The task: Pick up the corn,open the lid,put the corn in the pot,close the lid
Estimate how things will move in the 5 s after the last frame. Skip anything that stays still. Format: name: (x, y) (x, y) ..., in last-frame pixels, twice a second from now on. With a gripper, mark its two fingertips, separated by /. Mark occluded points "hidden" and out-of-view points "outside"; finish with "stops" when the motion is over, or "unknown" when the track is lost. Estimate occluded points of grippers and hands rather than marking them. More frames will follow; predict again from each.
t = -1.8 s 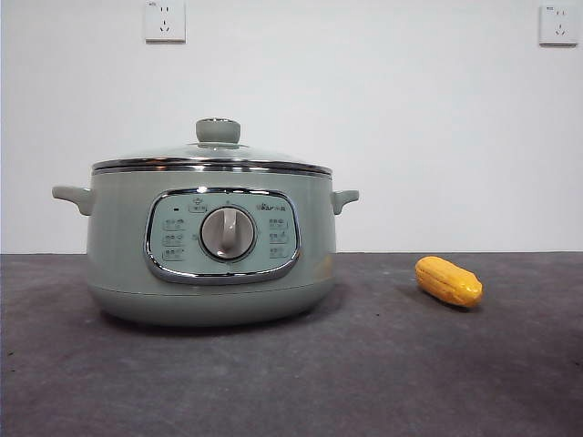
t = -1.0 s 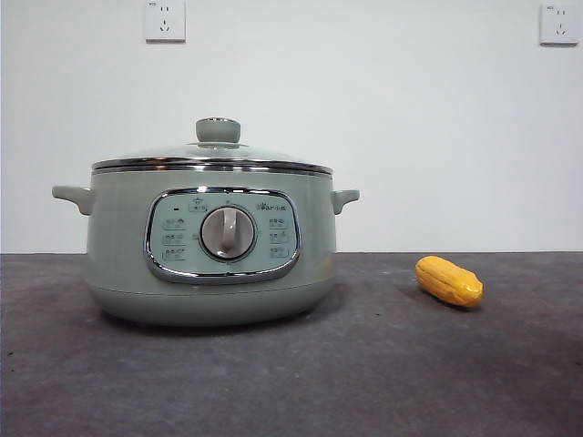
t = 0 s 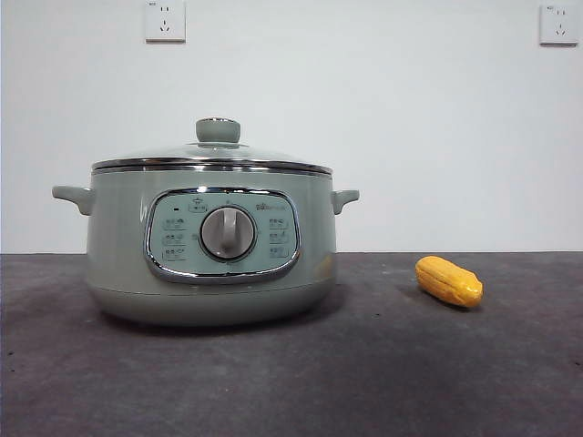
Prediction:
yellow corn cob: (449, 281) (449, 281) (449, 281) (454, 282) (475, 261) (508, 155) (559, 27) (564, 2) (564, 2) (442, 31) (308, 93)
glass pot lid with green knob: (212, 154) (212, 154) (212, 154) (212, 154) (212, 154) (212, 154) (212, 154) (212, 154) (212, 154) (150, 81) (92, 18)
left gripper: outside outside (40, 70)/(0, 29) (47, 75)/(0, 33) (67, 65)/(31, 22) (138, 57)/(154, 16) (198, 106)/(256, 85) (194, 145)/(252, 140) (201, 143)/(239, 142) (141, 59)/(172, 61) (100, 5)/(129, 7)
right gripper: outside outside (451, 185)/(540, 208) (425, 262)/(497, 268) (442, 272)/(491, 266) (476, 171)/(518, 166) (536, 49)/(575, 56) outside outside outside (276, 96)/(322, 97)

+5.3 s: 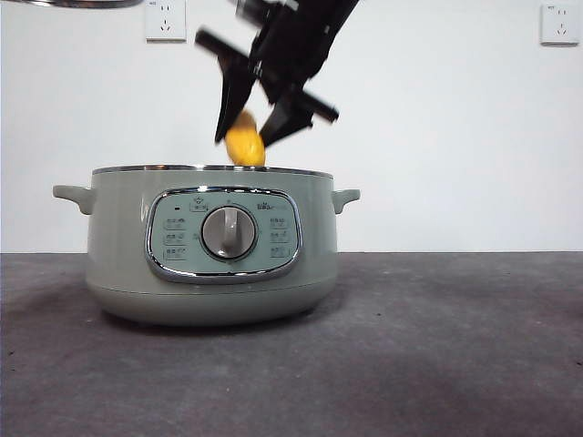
glass pot lid with green knob: (71, 1) hidden hidden (83, 23) (149, 84) (208, 142) (209, 149) (213, 152) stops
left gripper: outside outside outside outside (129, 58)/(170, 57) (195, 125)/(234, 123) (198, 138)/(238, 138) (200, 142)/(248, 141) (193, 147)/(254, 146) outside outside
right gripper: (218, 142)/(260, 148) (183, 228)/(229, 232) (187, 193)/(247, 205) (240, 63)/(298, 83) outside outside outside outside outside outside outside

